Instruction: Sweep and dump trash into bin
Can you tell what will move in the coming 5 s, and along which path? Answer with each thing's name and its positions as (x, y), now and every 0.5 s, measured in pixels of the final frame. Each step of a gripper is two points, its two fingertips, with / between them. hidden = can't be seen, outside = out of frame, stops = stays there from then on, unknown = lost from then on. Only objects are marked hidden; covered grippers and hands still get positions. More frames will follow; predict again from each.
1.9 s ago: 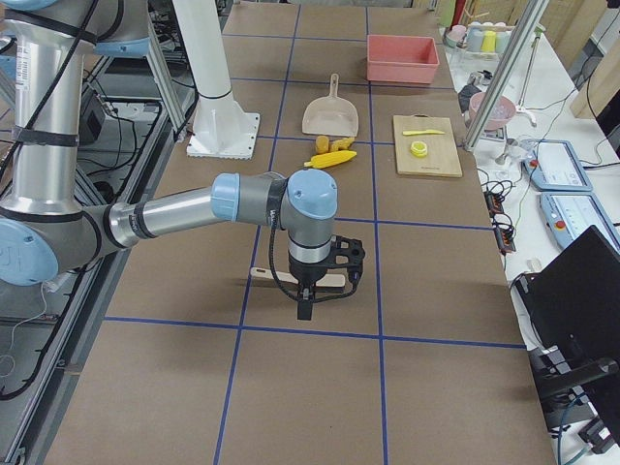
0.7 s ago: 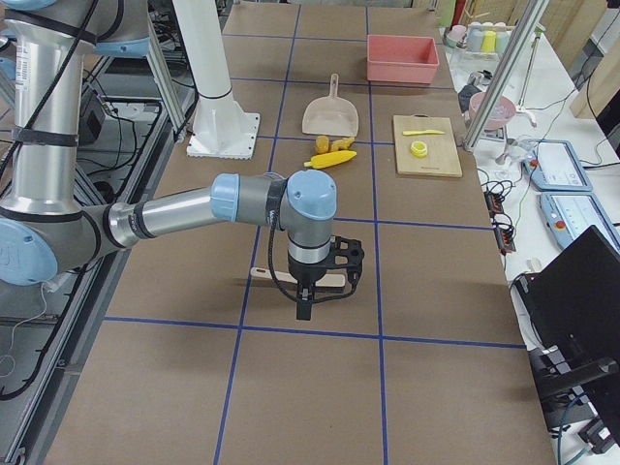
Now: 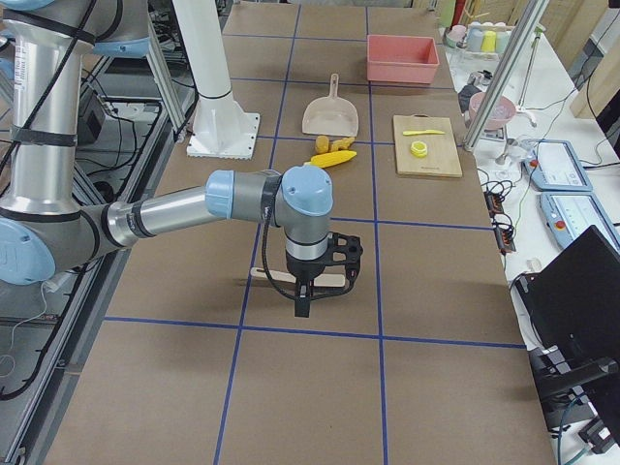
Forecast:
robot's left gripper: outside outside (370, 9)/(358, 15) (365, 46)/(347, 47) (356, 62)/(336, 61) (353, 68)/(332, 67) (348, 71)/(328, 70) (350, 79)/(330, 79) (346, 89)/(326, 89) (342, 92)/(323, 92) (341, 94)/(322, 94)
robot's right gripper: (307, 280)/(304, 314) (300, 279)/(295, 313) (294, 285)/(288, 320) (292, 286)/(285, 321) (285, 285)/(276, 320) (284, 277)/(277, 312) (297, 264)/(288, 295) (292, 253)/(283, 280) (281, 251)/(275, 277) (277, 259)/(273, 285) (275, 261)/(271, 287)

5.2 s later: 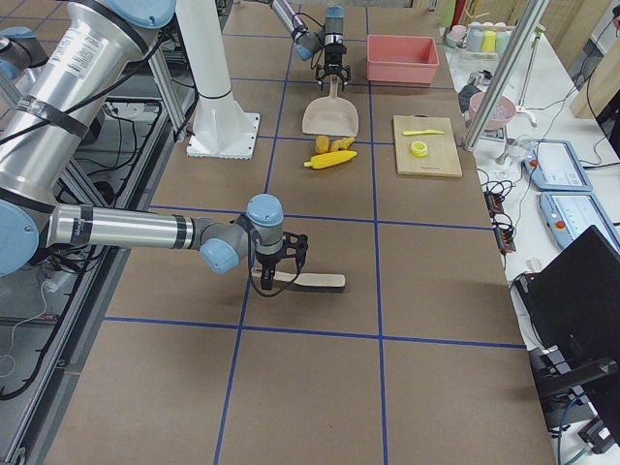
beige hand brush with black bristles: (301, 280) (301, 274) (301, 268) (301, 259) (310, 228) (314, 200) (310, 177) (311, 162) (313, 152) (314, 142) (315, 133)
yellow corn cob: (330, 159) (330, 159) (330, 159) (330, 159) (330, 159) (330, 159) (330, 159) (332, 158) (333, 152) (335, 145) (336, 137)
brown toy potato: (322, 144) (322, 144) (322, 144) (322, 144) (322, 144) (322, 144) (322, 144) (322, 144) (322, 139) (322, 131) (322, 124)
tan toy ginger root: (342, 144) (342, 144) (342, 144) (342, 144) (342, 144) (342, 144) (342, 144) (342, 144) (342, 140) (342, 134) (342, 128)
robot's right gripper: (273, 261)/(270, 287) (271, 265)/(268, 286) (269, 272)/(268, 280) (268, 253)/(267, 260) (279, 221)/(278, 228) (289, 186)/(287, 192) (285, 164)/(284, 170) (284, 157)/(283, 161) (284, 145)/(284, 150) (287, 137)/(287, 141) (289, 126)/(288, 131)

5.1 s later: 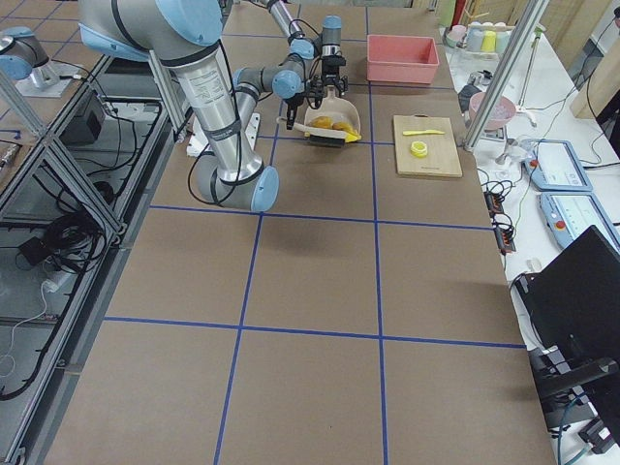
beige hand brush with black bristles: (315, 132) (316, 124) (316, 120) (317, 117) (321, 122) (324, 149) (327, 185) (330, 222) (327, 239) (324, 251) (320, 262)
beige dustpan: (332, 113) (332, 113) (332, 113) (332, 113) (332, 113) (333, 113) (334, 113) (335, 113) (348, 100) (365, 84) (379, 69)
yellow corn cob: (336, 137) (330, 124) (330, 122) (330, 122) (330, 122) (331, 122) (333, 121) (334, 121) (348, 107) (366, 90) (381, 76)
brown toy potato: (322, 123) (319, 117) (319, 116) (319, 115) (319, 115) (319, 115) (318, 115) (318, 115) (331, 103) (349, 88) (363, 76)
tan toy ginger root: (342, 127) (339, 116) (338, 114) (337, 113) (337, 113) (336, 113) (335, 113) (334, 112) (347, 99) (362, 82) (375, 69)
robot's left gripper: (337, 106)/(318, 105) (338, 106)/(319, 106) (338, 106)/(319, 106) (338, 106)/(319, 106) (338, 106)/(319, 106) (338, 106)/(319, 106) (336, 107)/(320, 107) (331, 108)/(325, 108) (335, 99)/(328, 99) (352, 80)/(345, 82) (368, 63)/(362, 65)
robot's right gripper: (289, 126)/(289, 130) (291, 118)/(290, 122) (291, 113)/(290, 117) (291, 110)/(291, 114) (296, 113)/(296, 117) (298, 134)/(297, 139) (300, 171)/(299, 176) (299, 213)/(298, 219) (292, 231)/(291, 237) (288, 243)/(287, 250) (287, 256)/(286, 263)

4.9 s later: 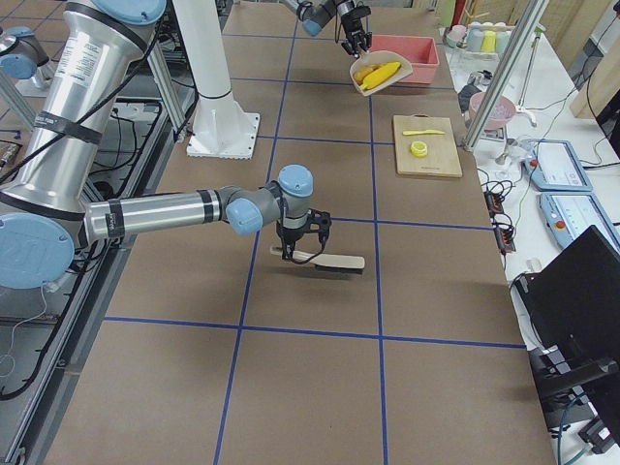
beige hand brush with black bristles: (321, 261) (317, 267) (313, 274) (309, 280) (308, 281) (305, 281) (301, 282) stops
beige dustpan: (379, 71) (380, 60) (382, 50) (383, 40) (382, 30) (381, 28) (380, 26) (377, 30) (368, 46) (356, 64) (342, 81)
yellow corn cob: (381, 76) hidden hidden hidden (390, 87) (374, 89) (358, 92) (347, 93) stops
brown toy potato: (363, 76) hidden hidden hidden (385, 56) hidden hidden hidden hidden hidden hidden
tan toy ginger root: (375, 69) hidden hidden hidden (397, 53) (394, 55) (391, 58) stops
robot's left gripper: (365, 66)/(359, 68) (369, 56)/(366, 57) (365, 48)/(364, 47) (360, 44)/(362, 40) (358, 31)/(362, 28) (357, 28)/(361, 24) (356, 25)/(359, 21) (355, 31)/(355, 27) (348, 45)/(346, 43) (339, 63)/(333, 62) (323, 81)/(317, 80)
robot's right gripper: (288, 253)/(287, 260) (282, 263)/(281, 271) (278, 270)/(277, 278) (277, 272)/(276, 280) (276, 273)/(275, 281) (275, 273)/(275, 281) (275, 271)/(274, 283) (276, 260)/(274, 286) (279, 258)/(275, 286) (285, 267)/(280, 297) (300, 271)/(297, 304)

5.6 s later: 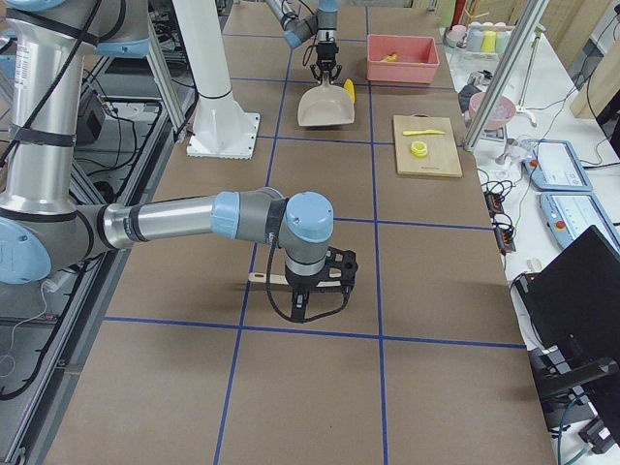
robot's left gripper: (327, 95)/(320, 94) (328, 98)/(321, 98) (326, 101)/(319, 101) (330, 99)/(314, 98) (336, 82)/(316, 81) (365, 47)/(346, 52) (371, 20)/(356, 28) (356, 8)/(349, 13) outside/(342, 2) outside outside
robot's right gripper: (303, 282)/(298, 316) (301, 286)/(295, 321) (300, 287)/(294, 322) (300, 288)/(294, 322) (300, 291)/(294, 326) (307, 308)/(304, 343) stops

